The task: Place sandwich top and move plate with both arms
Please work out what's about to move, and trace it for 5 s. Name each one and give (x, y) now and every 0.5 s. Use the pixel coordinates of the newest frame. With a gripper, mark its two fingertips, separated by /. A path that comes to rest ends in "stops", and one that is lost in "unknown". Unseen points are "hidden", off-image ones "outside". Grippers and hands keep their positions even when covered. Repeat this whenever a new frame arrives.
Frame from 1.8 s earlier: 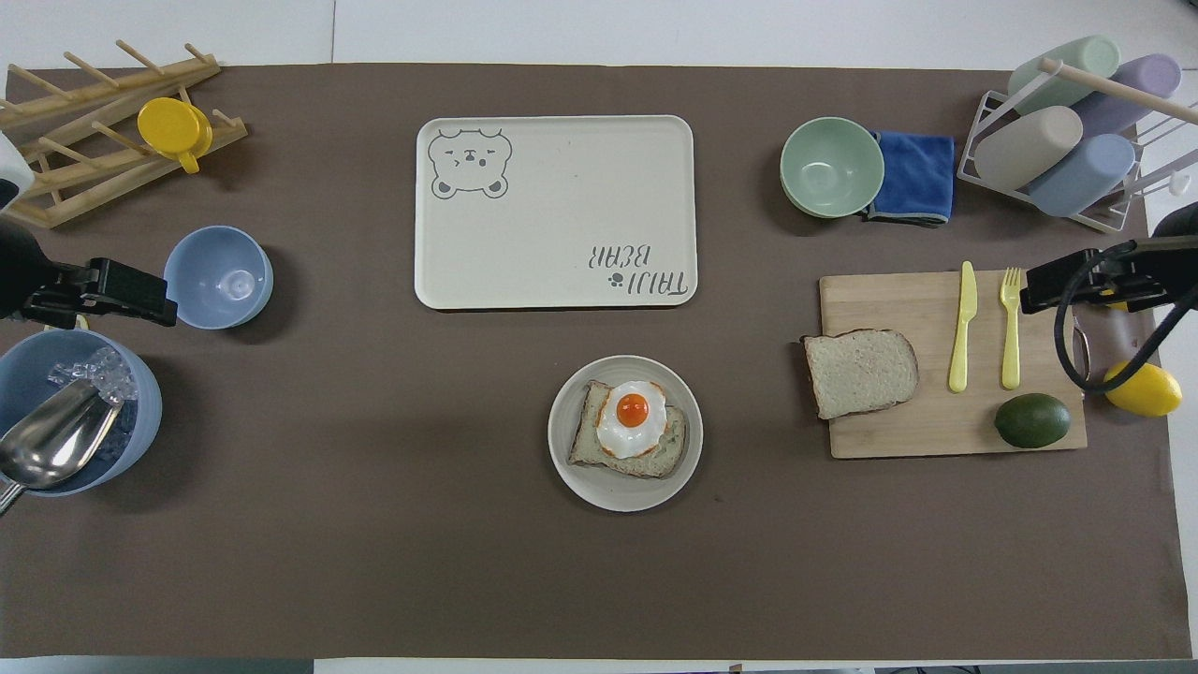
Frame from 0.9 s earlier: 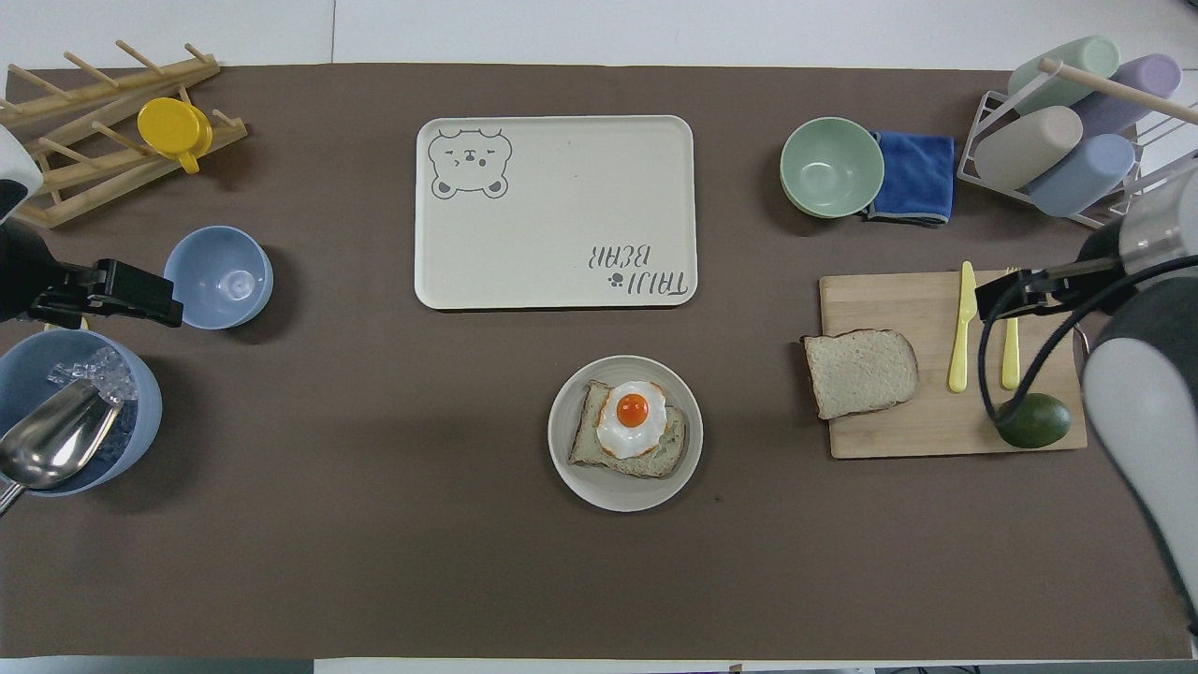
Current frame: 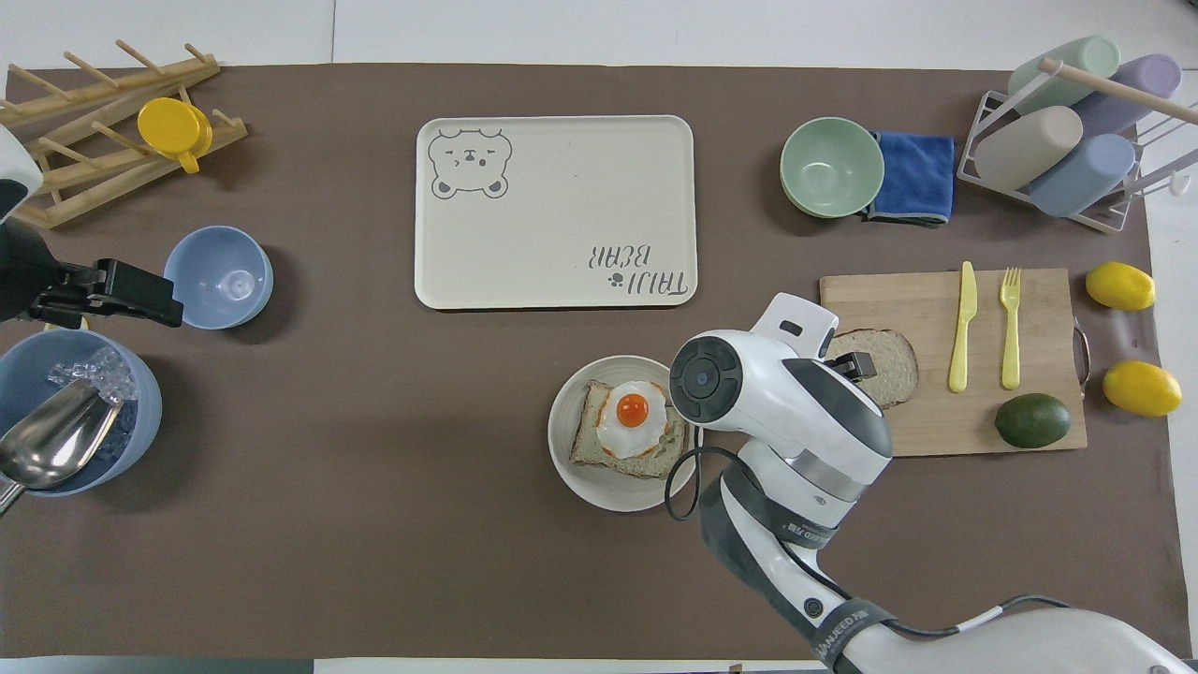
plain bread slice: (861, 373) (861, 373) (861, 373) (865, 366) (851, 357) (787, 382) (664, 413) (640, 417) stops
robot's left gripper: (169, 311)/(73, 314) (169, 311)/(73, 314) (169, 311)/(73, 314) (169, 311)/(73, 314) (169, 311)/(73, 314) (169, 311)/(73, 314) (167, 311)/(70, 315) (167, 312)/(71, 315) (166, 310)/(70, 316) (174, 309)/(79, 315) (277, 302)/(191, 313)
robot's right gripper: (851, 372)/(785, 394) (851, 377)/(789, 398) (862, 375)/(809, 393) (848, 377)/(827, 385) (853, 350)/(842, 354) (741, 398)/(730, 402) (665, 425)/(656, 428) (640, 422)/(632, 424) (617, 425)/(608, 426) (620, 423)/(560, 431) (703, 353)/(613, 354)

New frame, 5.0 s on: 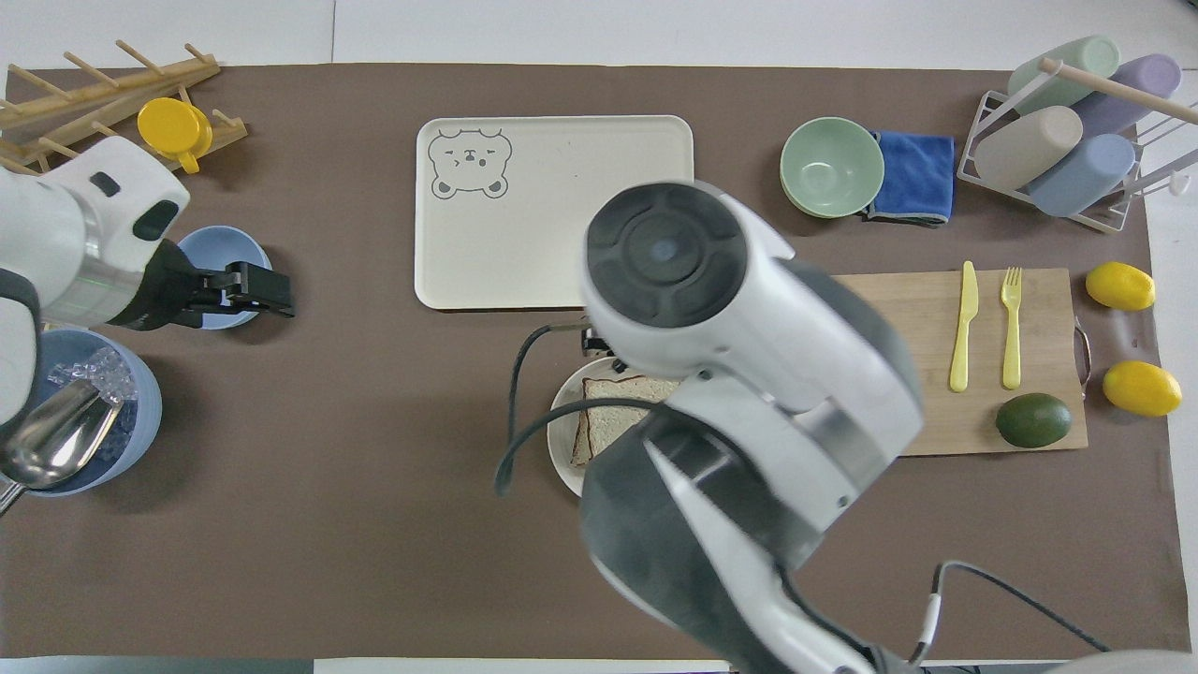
plain bread slice: (638, 419) (638, 419) (638, 419) (638, 419) (638, 419) (637, 419) (625, 394) (576, 294) (540, 206) (549, 177) (557, 191)
round white plate: (625, 433) (625, 433) (625, 433) (625, 433) (625, 433) (624, 433) (611, 409) (564, 316) (533, 230) (542, 199) (548, 212)
bread slice with egg: (629, 431) (629, 431) (629, 431) (629, 431) (629, 431) (628, 431) (615, 406) (567, 312) (535, 226) (546, 195) (554, 208)
robot's left gripper: (289, 302)/(203, 313) (498, 371)/(426, 376) (561, 424)/(500, 424) (555, 425)/(516, 427) (558, 428)/(530, 430) (551, 430)/(549, 430) (539, 414)/(537, 414) (453, 284)/(450, 285) (441, 221)/(439, 222) (472, 217)/(470, 218) (483, 227)/(468, 233)
robot's right gripper: (716, 346)/(625, 347) (1028, 269)/(926, 272) (1041, 301)/(950, 296) (1030, 346)/(937, 343) (1050, 351)/(957, 344) (1061, 335)/(970, 327) (1088, 326)/(996, 315) (1119, 307)/(1024, 300) (1120, 310)/(1025, 302) (1136, 299)/(1041, 293) (1137, 299)/(1042, 293)

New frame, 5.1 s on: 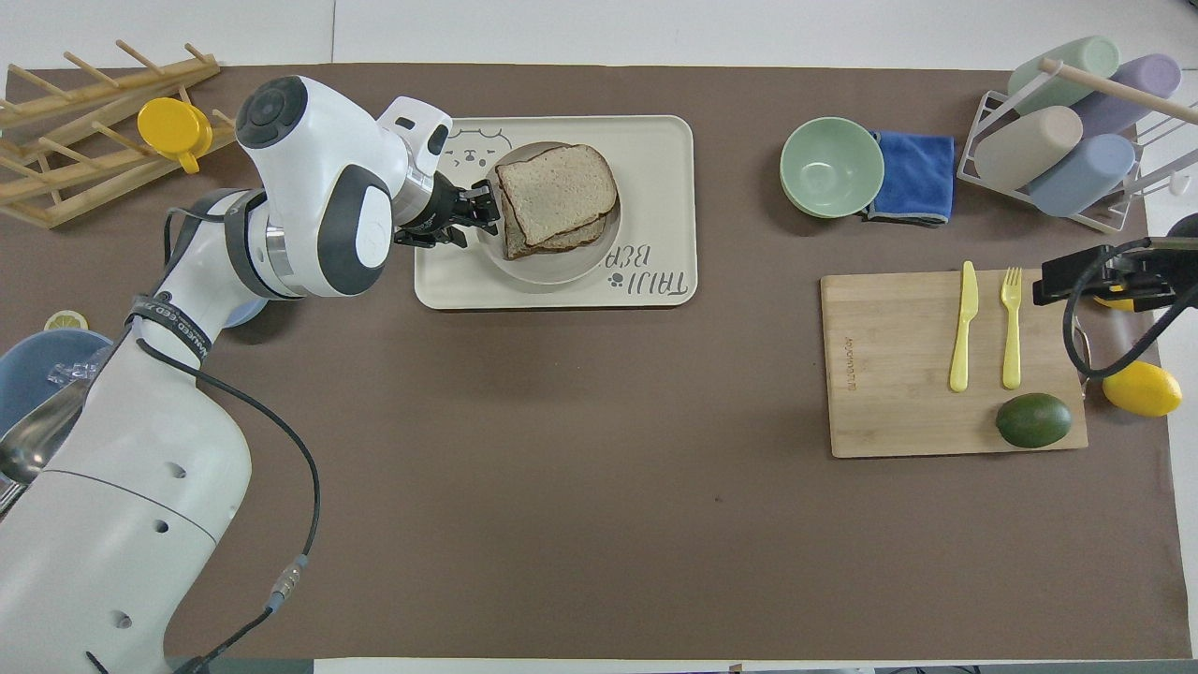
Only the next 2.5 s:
robot's left gripper: (487, 224)/(463, 235) (416, 176)/(356, 207) (254, 187)/(177, 213) (139, 287)/(43, 304) (200, 315)/(107, 325) (167, 318)/(67, 325)

